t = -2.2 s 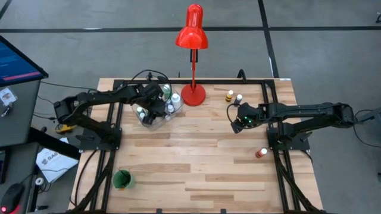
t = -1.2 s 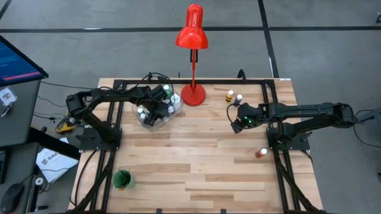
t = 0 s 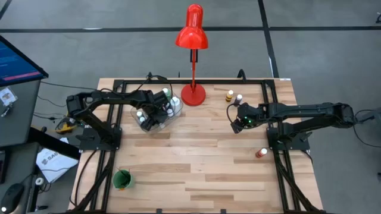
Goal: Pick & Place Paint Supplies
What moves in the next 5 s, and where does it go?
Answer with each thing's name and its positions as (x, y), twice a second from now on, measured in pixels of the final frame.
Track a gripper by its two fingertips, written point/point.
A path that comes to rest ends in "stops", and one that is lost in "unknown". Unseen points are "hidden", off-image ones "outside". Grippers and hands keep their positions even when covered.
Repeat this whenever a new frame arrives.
black paint bottle: hidden (163, 126) (164, 126) hidden hidden hidden (157, 117) (156, 110) (155, 99) (161, 86) (166, 87)
robot's left gripper: (160, 120)/(156, 125) (159, 122)/(157, 124) (159, 121)/(159, 121) (161, 122)/(158, 127) (160, 122)/(156, 128) (158, 123)/(156, 126) (160, 118)/(158, 122) (159, 111)/(158, 116) (160, 98)/(161, 103) (162, 81)/(163, 85) (171, 82)/(171, 86)
robot's right gripper: (234, 124)/(240, 121) (234, 124)/(240, 121) (234, 124)/(240, 121) (234, 124)/(240, 120) (234, 124)/(240, 120) (234, 124)/(240, 120) (234, 124)/(240, 120) (223, 124)/(228, 120) (213, 119)/(216, 115) (204, 109)/(206, 102) (184, 99)/(186, 88)

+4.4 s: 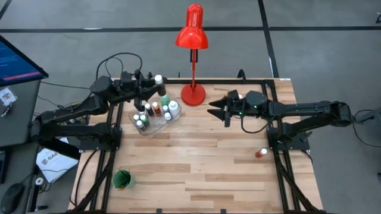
black paint bottle: (160, 86) (165, 86) (170, 87) (176, 89) (184, 95) (192, 101) (194, 113) (193, 117) (191, 119) (190, 121) (189, 122)
robot's left gripper: (161, 82)/(161, 87) (169, 80)/(169, 84) (174, 85)/(173, 89) (175, 84)/(174, 88) (176, 84)/(175, 89) (180, 92)/(177, 100) (182, 103)/(180, 112) (185, 111)/(184, 120) stops
robot's right gripper: (208, 111)/(209, 104) (188, 100)/(190, 91) (175, 101)/(176, 90) (175, 97)/(175, 91) (176, 98)/(176, 95) (194, 106)/(194, 103) (200, 121)/(200, 117) (197, 123)/(197, 120) (197, 125)/(197, 122) (195, 128)/(195, 125) (195, 128)/(195, 125)

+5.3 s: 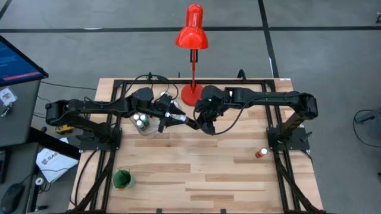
black paint bottle: (189, 122) (189, 122) (189, 122) (189, 123) (181, 121) (169, 118) (156, 115) (151, 115) (151, 116) stops
robot's left gripper: (186, 115)/(184, 123) (185, 118)/(184, 123) (185, 118)/(184, 124) (185, 119)/(184, 123) (185, 120)/(184, 123) (178, 112)/(177, 116) (152, 108)/(154, 111) (148, 113)/(150, 116) (149, 112)/(150, 116) (149, 113)/(152, 117) (153, 109)/(157, 117)
robot's right gripper: (195, 128)/(195, 125) (195, 129)/(195, 126) (195, 128)/(195, 125) (195, 129)/(195, 126) (195, 131)/(195, 124) (208, 131)/(208, 122) (216, 131)/(216, 122) (213, 129)/(213, 121) (212, 129)/(213, 121) (212, 129)/(213, 121) (216, 117)/(219, 108)

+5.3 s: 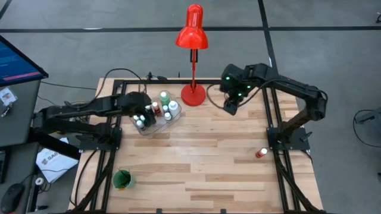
purple paint bottle: hidden (238, 100) (238, 100) (238, 100) (238, 100) (238, 100) (236, 105) (212, 118) (193, 128) (184, 132) (183, 131)
robot's left gripper: (152, 105)/(158, 113) (153, 93)/(158, 101) (153, 93)/(158, 100) (152, 92)/(158, 100) (152, 92)/(158, 99) (152, 91)/(158, 99) (153, 91)/(159, 99) (154, 91)/(160, 98) (156, 92)/(162, 99) (156, 93)/(162, 101) (157, 94)/(163, 103)
robot's right gripper: (224, 109)/(227, 101) (239, 106)/(245, 101) (237, 104)/(244, 99) (235, 101)/(241, 97) (235, 101)/(243, 97) (235, 99)/(239, 96) (232, 104)/(236, 102) (214, 120)/(217, 116) (189, 128)/(190, 122) (181, 133)/(183, 127) (181, 133)/(183, 124)

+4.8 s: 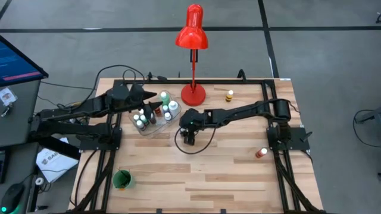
purple paint bottle: (183, 132) (183, 131) (183, 131) (183, 131) (183, 131) (183, 131) (184, 130) (177, 113) (170, 112) (163, 112) (158, 111)
robot's left gripper: (157, 94)/(163, 102) (163, 105)/(166, 115) (180, 122)/(180, 133) (185, 123)/(185, 134) (185, 124)/(185, 135) (185, 125)/(185, 133) (185, 127)/(186, 130) (177, 109)/(178, 113) (157, 101)/(159, 105) (158, 104)/(160, 108) (158, 107)/(161, 110)
robot's right gripper: (181, 133)/(182, 125) (190, 126)/(192, 115) (212, 117)/(216, 106) (212, 120)/(216, 110) (212, 121)/(216, 110) stops

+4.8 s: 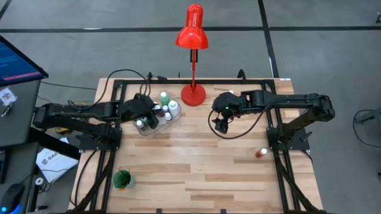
robot's left gripper: (159, 105)/(161, 109) (159, 107)/(161, 110) (154, 106)/(157, 109) (155, 108)/(158, 111) (157, 110)/(160, 113) (158, 110)/(161, 113) (159, 108)/(165, 115) (156, 100)/(163, 107) (154, 95)/(160, 102) stops
robot's right gripper: (212, 121)/(216, 110) (213, 125)/(217, 115) (212, 124)/(216, 114) (212, 124)/(216, 114) (212, 124)/(216, 114) (214, 121)/(219, 112) (224, 117)/(232, 109) (231, 110)/(239, 104) (229, 105)/(237, 100) (225, 103)/(232, 98) (226, 101)/(227, 100)

